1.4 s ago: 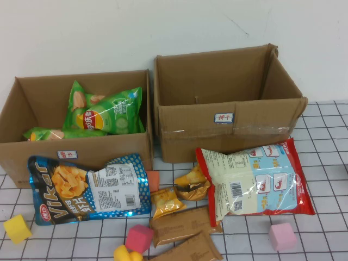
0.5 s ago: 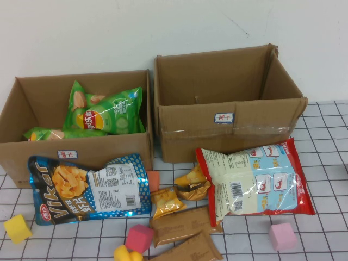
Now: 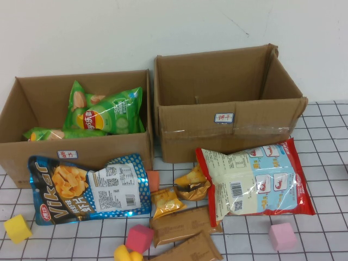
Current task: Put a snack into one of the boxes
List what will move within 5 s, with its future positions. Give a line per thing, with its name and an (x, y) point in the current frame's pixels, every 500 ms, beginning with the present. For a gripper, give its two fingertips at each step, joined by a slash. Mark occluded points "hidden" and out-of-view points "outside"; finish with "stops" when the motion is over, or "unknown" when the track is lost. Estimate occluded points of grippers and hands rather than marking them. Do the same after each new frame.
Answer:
blue Vikar chip bag: (89, 190) (89, 190) (89, 190) (89, 190) (89, 190) (89, 190) (89, 190) (89, 190) (89, 190) (89, 190) (94, 196)
robot's left gripper: outside outside outside outside (1, 184)/(35, 186) (31, 170)/(65, 171) (48, 175)/(73, 189) (77, 156)/(82, 183) (85, 161)/(89, 188) (90, 177)/(93, 202) (93, 191)/(94, 198)

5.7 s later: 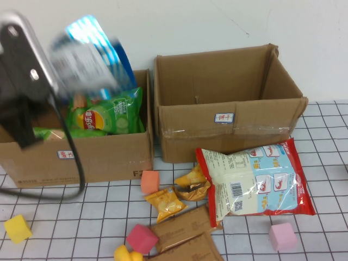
blue Vikar chip bag: (57, 71) (57, 86) (83, 109) (88, 109) stops
red-edged shrimp cracker bag: (255, 182) (255, 182) (255, 182) (255, 182) (255, 182) (255, 182) (255, 182) (255, 182) (253, 182) (251, 182) (241, 159)
robot's left gripper: (50, 82)/(55, 92) (56, 85)/(60, 93) (42, 62)/(65, 89) (86, 68)/(87, 68) (67, 179)/(67, 180) (27, 244)/(27, 244) (25, 246)/(25, 246) (25, 246)/(26, 246) (27, 245)/(27, 245) (26, 243)/(26, 243) (25, 241)/(25, 241)
robot's right gripper: outside outside outside outside outside outside outside (286, 168)/(313, 156) (280, 181)/(306, 177) (268, 187)/(293, 186) (266, 186)/(271, 186)

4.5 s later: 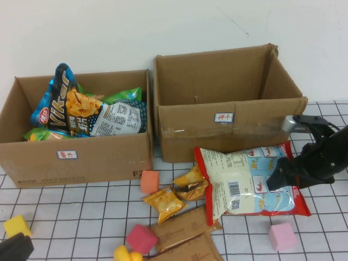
red-edged shrimp cracker bag: (251, 182) (241, 159) (230, 137) (205, 107) (153, 72) (91, 65) (57, 78) (61, 75) (77, 100) (75, 108) (78, 111)
small yellow snack packet: (165, 204) (162, 206) (158, 207) stops
robot's left gripper: (26, 243)/(26, 243) (25, 241)/(25, 241) (34, 253)/(34, 254) (29, 246)/(29, 246) (24, 239)/(24, 239) (23, 237)/(23, 237) stops
robot's right gripper: (268, 187)/(293, 186) (266, 186)/(271, 186) (256, 159)/(257, 159) (256, 109)/(256, 108) (219, 77)/(220, 76) (149, 72)/(150, 71) (96, 75)/(97, 74) (92, 84)/(93, 82) (107, 109)/(108, 108) (93, 110)/(115, 97) (105, 43)/(106, 43)

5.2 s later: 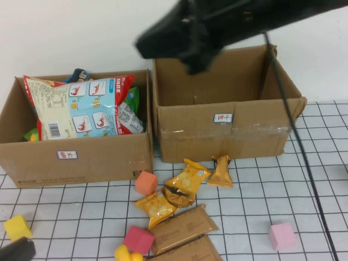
flat brown biscuit packet: (186, 258) (186, 258) (186, 258) (186, 258) (186, 258) (186, 258) (186, 259) (186, 260) (185, 256) (187, 202) (210, 95)
robot's left gripper: (26, 244)/(26, 244) (34, 256)/(34, 256) (32, 254)/(32, 254) (33, 248)/(34, 248) stops
robot's right gripper: (139, 45)/(139, 44) (243, 141)/(243, 140) (228, 228)/(228, 227) outside outside/(177, 248) outside/(178, 248) outside/(184, 255) outside/(182, 258) outside (187, 237)/(183, 208) (221, 97)/(233, 73)

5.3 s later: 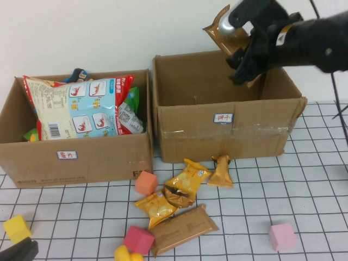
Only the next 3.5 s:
robot's left gripper: (32, 246)/(32, 247) (32, 246)/(32, 247) (33, 247)/(33, 247) (42, 260)/(42, 260) outside outside outside outside
robot's right gripper: (230, 62)/(248, 44) (228, 66)/(245, 51) (302, 2)/(302, 2) outside outside outside outside outside

